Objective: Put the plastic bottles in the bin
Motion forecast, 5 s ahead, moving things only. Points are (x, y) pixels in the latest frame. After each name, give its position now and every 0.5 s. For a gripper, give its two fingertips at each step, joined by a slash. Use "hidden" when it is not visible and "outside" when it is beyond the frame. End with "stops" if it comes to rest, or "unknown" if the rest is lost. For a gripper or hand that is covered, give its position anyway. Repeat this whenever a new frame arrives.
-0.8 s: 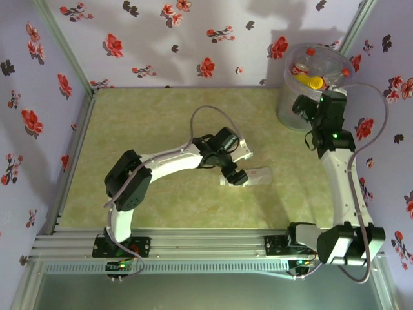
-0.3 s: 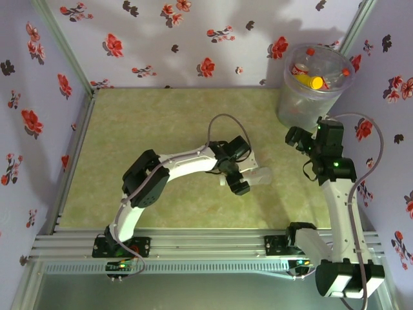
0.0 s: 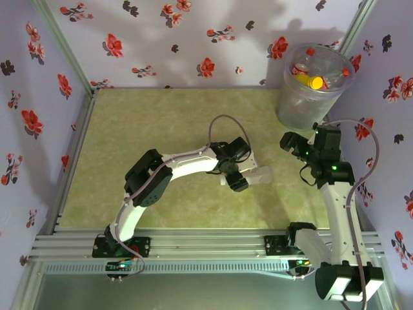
clear plastic bottle with white label: (249, 176) (243, 169) (236, 147) (238, 145) (240, 143) (272, 93) (301, 58) (315, 53) (312, 57) (312, 61) (317, 65)
robot's left gripper: (237, 172)/(243, 186) (231, 167)/(239, 178) (226, 152)/(237, 159) (229, 151)/(239, 157) (226, 149)/(241, 158) (205, 144)/(222, 152) (205, 150)/(221, 156) (207, 152)/(224, 157) stops
robot's right gripper: (287, 139)/(308, 150) (279, 141)/(297, 153) (253, 141)/(267, 152) (240, 135)/(253, 144) (240, 132)/(249, 137) (276, 80)/(285, 86) (306, 47)/(316, 55) (313, 43)/(327, 50) (307, 51)/(321, 57) (306, 53)/(320, 60) (310, 60)/(332, 73)

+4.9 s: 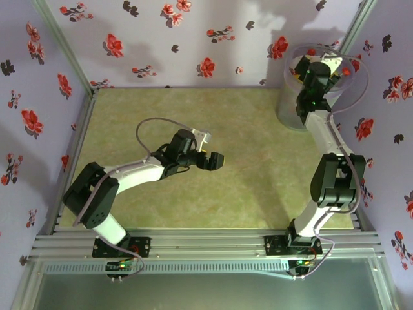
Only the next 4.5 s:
robot's left gripper: (207, 153)/(224, 159) (208, 154)/(224, 159) (206, 155)/(222, 160) (201, 151)/(217, 155) (153, 134)/(175, 134) (100, 160)/(125, 154) (98, 160)/(121, 154) (98, 153)/(121, 146) (110, 148)/(132, 144) (112, 146)/(134, 143)
robot's right gripper: (310, 59)/(330, 72) (320, 53)/(339, 66) (319, 68)/(330, 74) (317, 69)/(331, 78) (292, 97)/(319, 104) (274, 148)/(297, 151) (273, 145)/(296, 147) (281, 143)/(303, 148) stops

